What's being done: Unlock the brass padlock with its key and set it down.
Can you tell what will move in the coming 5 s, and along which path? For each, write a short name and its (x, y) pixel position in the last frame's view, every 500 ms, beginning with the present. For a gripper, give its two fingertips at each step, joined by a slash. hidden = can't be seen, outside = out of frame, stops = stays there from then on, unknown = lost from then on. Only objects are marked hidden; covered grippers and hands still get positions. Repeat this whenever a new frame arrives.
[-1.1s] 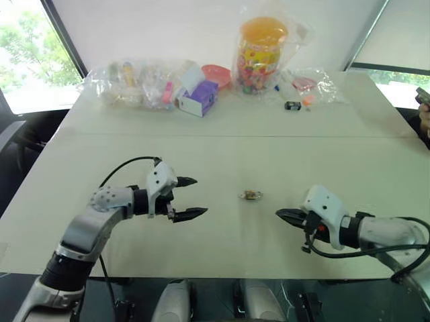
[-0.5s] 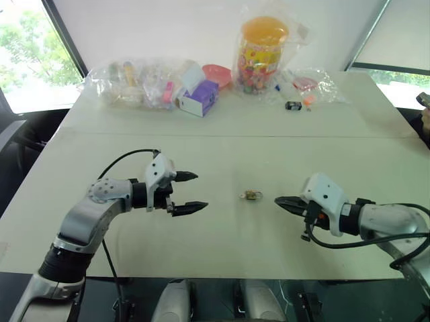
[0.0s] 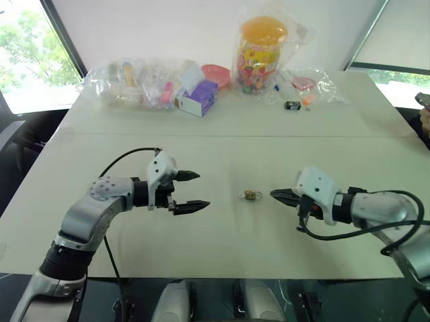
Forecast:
brass padlock: (253, 195) (253, 195) (253, 195) (248, 185) (240, 175) (238, 173) (237, 172) (236, 172) (236, 173) (236, 170) (232, 156)
small silver key: (243, 196) (243, 196) (243, 196) (237, 184) (228, 175) (225, 173) (224, 172) (224, 172) (224, 172) (224, 167) (218, 154)
left gripper: (200, 176)/(210, 203) (200, 174)/(211, 201) (198, 174)/(209, 201) (205, 165)/(217, 189) (214, 164)/(222, 179) (224, 168)/(228, 176) (224, 166)/(229, 177) (225, 169)/(227, 174) (227, 169)/(227, 172) (228, 168)/(228, 174) (223, 169)/(231, 181)
right gripper: (271, 192)/(269, 195) (263, 178)/(256, 203) (251, 178)/(247, 202) (242, 181)/(241, 188) (233, 168)/(232, 179) (230, 165)/(230, 177) (229, 165)/(229, 177) (229, 166)/(229, 178) (230, 166)/(228, 178) (231, 163)/(227, 175) (225, 148)/(223, 160)

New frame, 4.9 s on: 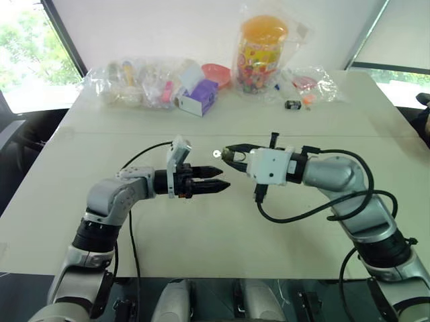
brass padlock: (232, 156) (232, 156) (231, 167) (232, 168) (234, 168) (234, 170) (234, 170) (233, 170) (242, 173) (253, 179) (249, 178)
small silver key: (218, 154) (219, 155) (218, 167) (219, 167) hidden hidden hidden hidden hidden hidden (239, 180)
left gripper: (224, 172)/(230, 184) (221, 158)/(233, 168) (218, 148)/(228, 156) (222, 160)/(232, 171) (227, 166)/(230, 169) (227, 167)/(230, 171) (227, 166)/(230, 170) (227, 165)/(230, 169) (237, 169)/(240, 172) (246, 175)/(254, 180) (236, 173)/(252, 184)
right gripper: (224, 148)/(223, 160) (225, 148)/(225, 161) (224, 159)/(224, 173) (224, 160)/(226, 175) (226, 160)/(226, 175) (227, 159)/(226, 180) (233, 167)/(231, 180) (238, 174)/(237, 180) (255, 184)/(253, 186) (268, 186)/(267, 188) (268, 184)/(267, 187)

